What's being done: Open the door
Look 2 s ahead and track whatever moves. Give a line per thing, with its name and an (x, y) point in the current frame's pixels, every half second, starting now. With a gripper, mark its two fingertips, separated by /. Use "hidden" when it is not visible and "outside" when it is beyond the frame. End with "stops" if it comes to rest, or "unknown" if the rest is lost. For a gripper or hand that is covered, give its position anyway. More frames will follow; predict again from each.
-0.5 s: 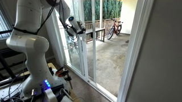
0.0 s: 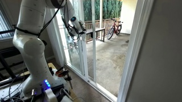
gripper: (83, 32)/(78, 32) (83, 31)/(77, 32) (81, 28)/(76, 29) (80, 32)/(74, 34) (85, 39)/(79, 40)

